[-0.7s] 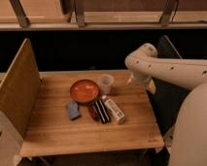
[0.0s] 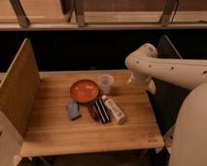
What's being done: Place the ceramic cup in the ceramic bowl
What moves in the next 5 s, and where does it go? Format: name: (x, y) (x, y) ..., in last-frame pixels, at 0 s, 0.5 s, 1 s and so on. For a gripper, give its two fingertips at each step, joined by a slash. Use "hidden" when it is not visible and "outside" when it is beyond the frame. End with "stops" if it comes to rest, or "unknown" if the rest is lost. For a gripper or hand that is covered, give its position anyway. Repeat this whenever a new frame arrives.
translucent white cup: (106, 84) (106, 84) (106, 84) (106, 84) (106, 84) (106, 84) (106, 84) (106, 84) (108, 85) (111, 86) (116, 84)
robot's right gripper: (130, 86)/(153, 92) (130, 86)/(153, 92) (130, 86)/(153, 92) (130, 85)/(153, 91) (124, 77)/(146, 79) (117, 76)/(138, 77) (108, 78)/(128, 78) (107, 81)/(125, 82) (109, 87)/(120, 87) (119, 84)/(121, 83) (122, 81)/(123, 81)

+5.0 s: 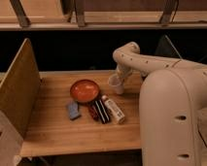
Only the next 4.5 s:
translucent white cup: (116, 84) (108, 75) (95, 79) (93, 81) (93, 81) (90, 81) (83, 84) (83, 83) (86, 84) (87, 85)
robot's right gripper: (122, 81)/(123, 81) (117, 68)/(119, 68) (102, 76)/(103, 76) (100, 78)/(102, 78) (106, 78)/(107, 78) (96, 76)/(97, 76) (88, 79)/(90, 79) (86, 81)/(94, 79) (84, 81)/(100, 80) (83, 82)/(100, 81)

